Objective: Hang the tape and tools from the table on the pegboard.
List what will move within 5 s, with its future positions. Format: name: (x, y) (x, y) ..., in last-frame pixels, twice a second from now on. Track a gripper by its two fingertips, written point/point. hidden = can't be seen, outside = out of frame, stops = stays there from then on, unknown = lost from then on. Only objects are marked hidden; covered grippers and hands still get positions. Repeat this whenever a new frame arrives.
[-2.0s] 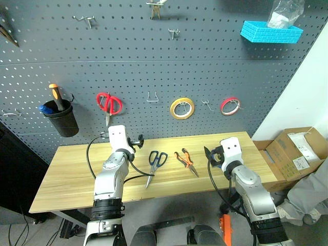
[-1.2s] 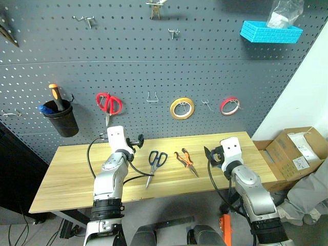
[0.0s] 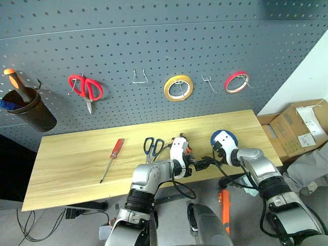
blue tape roll: (224, 141) (223, 140) (223, 139) (221, 143) (223, 141) (221, 125) (208, 107) (201, 104) (203, 108) (196, 106) (199, 104)
orange and black pliers: (186, 148) (186, 147) (185, 147) (185, 147) (185, 150) (183, 157) stops
blue-handled scissors: (152, 153) (151, 152) (151, 151) (151, 151) (151, 155) (150, 163) (149, 167) (149, 166) (149, 166) (149, 166) (150, 163)
red-handled screwdriver: (113, 158) (112, 157) (112, 156) (112, 156) (113, 160) (115, 165) hidden hidden hidden hidden (113, 169)
left gripper: (204, 158)/(211, 162) (201, 163)/(210, 165) (207, 155)/(213, 156) (206, 155)/(212, 156) (200, 150)/(210, 152) (192, 133)/(204, 135) (186, 114)/(192, 115) (179, 109)/(186, 109) (181, 110)/(188, 110) (176, 125)/(186, 126) (165, 153)/(180, 154)
right gripper: (202, 158)/(217, 144) (202, 148)/(218, 135) (210, 149)/(222, 138) (212, 149)/(219, 144) (213, 147)/(218, 145) (208, 136)/(212, 132) (194, 120)/(199, 115) (189, 115)/(194, 110) (192, 117)/(198, 111) (194, 132)/(208, 121) (193, 154)/(206, 142)

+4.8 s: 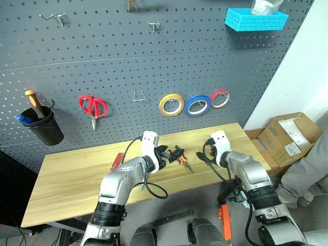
blue tape roll: (197, 106) (201, 102) (204, 98) (208, 95) (209, 96) (210, 97) (210, 99) (212, 104) (216, 106) (218, 106) (219, 107)
orange and black pliers: (182, 159) (183, 155) (184, 152) (184, 149) (180, 137) (177, 124) (169, 100) (153, 57) (159, 63) (160, 49) (165, 57)
blue-handled scissors: (149, 166) (151, 160) (151, 157) (152, 154) (153, 155) (154, 157) (155, 159) (156, 161) (159, 161) stops
red-handled screwdriver: (113, 171) (114, 166) (114, 162) (114, 159) (115, 160) (116, 161) (116, 162) (121, 163) (124, 162) (125, 161) (127, 161)
left gripper: (168, 147)/(184, 150) (159, 162)/(175, 162) (155, 168)/(171, 167) (153, 169)/(170, 168) (153, 156)/(169, 154) (153, 144)/(169, 141) (148, 127)/(162, 122) (132, 111)/(145, 103) (134, 114)/(147, 107) (135, 115)/(149, 108) (133, 117)/(147, 111)
right gripper: (196, 153)/(210, 140) (189, 155)/(201, 146) (184, 157)/(195, 148) (179, 157)/(190, 151) (176, 145)/(185, 139) (173, 133)/(181, 128) (165, 109)/(172, 105) (150, 68)/(158, 63) (156, 74)/(163, 71) (154, 58)/(162, 57) (158, 65)/(166, 64)

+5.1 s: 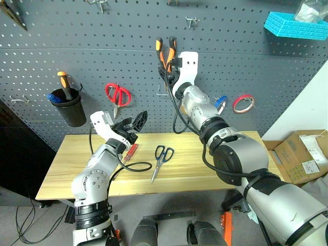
blue tape roll: (219, 107) (224, 109) (229, 110) (225, 108) (216, 106) (207, 103) (209, 99) stops
orange and black pliers: (167, 60) (169, 67) (171, 75) (169, 80) (161, 83) (153, 85) (153, 80) (153, 77) (152, 77) stops
blue-handled scissors: (161, 160) (165, 159) (168, 158) (166, 158) (161, 160) (155, 160) (156, 157) (156, 155) (156, 155) (156, 154) (143, 137)
red-handled screwdriver: (127, 160) (130, 158) (134, 156) (131, 158) (125, 161) (117, 162) (118, 160) (118, 158) (118, 158) (117, 158) hidden
left gripper: (132, 117)/(147, 111) (127, 109)/(141, 102) (122, 100)/(136, 94) (124, 111)/(141, 106) (130, 130)/(149, 128) (134, 150)/(156, 151) (140, 154)/(159, 161) (143, 156)/(159, 163) (147, 158)/(156, 161) (150, 159)/(153, 160) (137, 144)/(140, 145)
right gripper: (159, 68)/(168, 67) (163, 76)/(171, 75) (167, 84)/(174, 83) (170, 102)/(180, 97) (173, 124)/(187, 113) (175, 152)/(188, 135) (177, 166)/(185, 145) (178, 172)/(184, 148) (178, 172)/(184, 148) (177, 172)/(184, 147) (167, 148)/(179, 125)

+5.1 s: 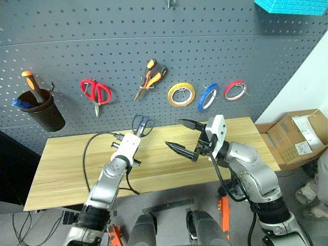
blue tape roll: (208, 97) (214, 105) (215, 109) (215, 111) (214, 111) (213, 109) (211, 104) (212, 98) (213, 92) (214, 91) (218, 101)
orange and black pliers: (151, 78) (161, 84) (164, 89) (165, 90) (164, 91) (162, 89) (159, 84) (156, 78) (153, 71) (152, 69) (163, 79)
blue-handled scissors: (140, 133) (119, 120) (106, 106) (114, 106) (114, 108) (112, 105) (108, 101) (103, 98) (98, 94) (96, 92) (110, 95)
red-handled screwdriver: hidden (122, 160) (125, 162) (126, 163) (125, 164) (124, 163) (122, 160) (122, 157) (121, 154) (116, 146) (80, 123)
left gripper: (134, 140)/(137, 141) (113, 131)/(117, 132) (101, 120)/(105, 120) (109, 120)/(115, 120) (104, 118)/(123, 119) (101, 125)/(128, 128) (102, 143)/(127, 148) (109, 143)/(129, 147) (115, 142)/(130, 146) (116, 139)/(121, 141) (77, 119)/(82, 120)
right gripper: (165, 142)/(178, 120) (161, 132)/(177, 111) (159, 133)/(172, 111) (160, 132)/(173, 110) (160, 131)/(174, 109) (155, 132)/(169, 111) (141, 134)/(156, 116) (144, 142)/(157, 123) (147, 151)/(158, 129) (151, 147)/(163, 126) (142, 128)/(157, 107)

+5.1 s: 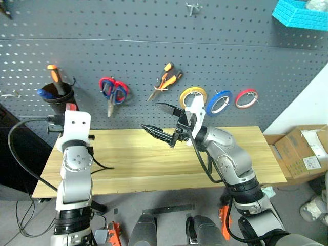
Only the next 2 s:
blue tape roll: (219, 103) (224, 108) (224, 110) (223, 111) (221, 112)
orange and black pliers: (166, 80) (173, 85) (174, 87) (173, 88) (172, 91)
blue-handled scissors: (113, 96) (124, 98) (125, 99) (125, 100) (127, 103)
red-handled screwdriver: (72, 119) (71, 69) (72, 51) (80, 79) (84, 94)
left gripper: (69, 115)/(74, 115) (67, 66)/(73, 66) (68, 47)/(74, 47) (59, 59)/(81, 59) (77, 75)/(112, 75)
right gripper: (140, 125)/(156, 104) (139, 113)/(155, 93) (141, 106)/(158, 86) (143, 105)/(160, 85) (158, 113)/(175, 95)

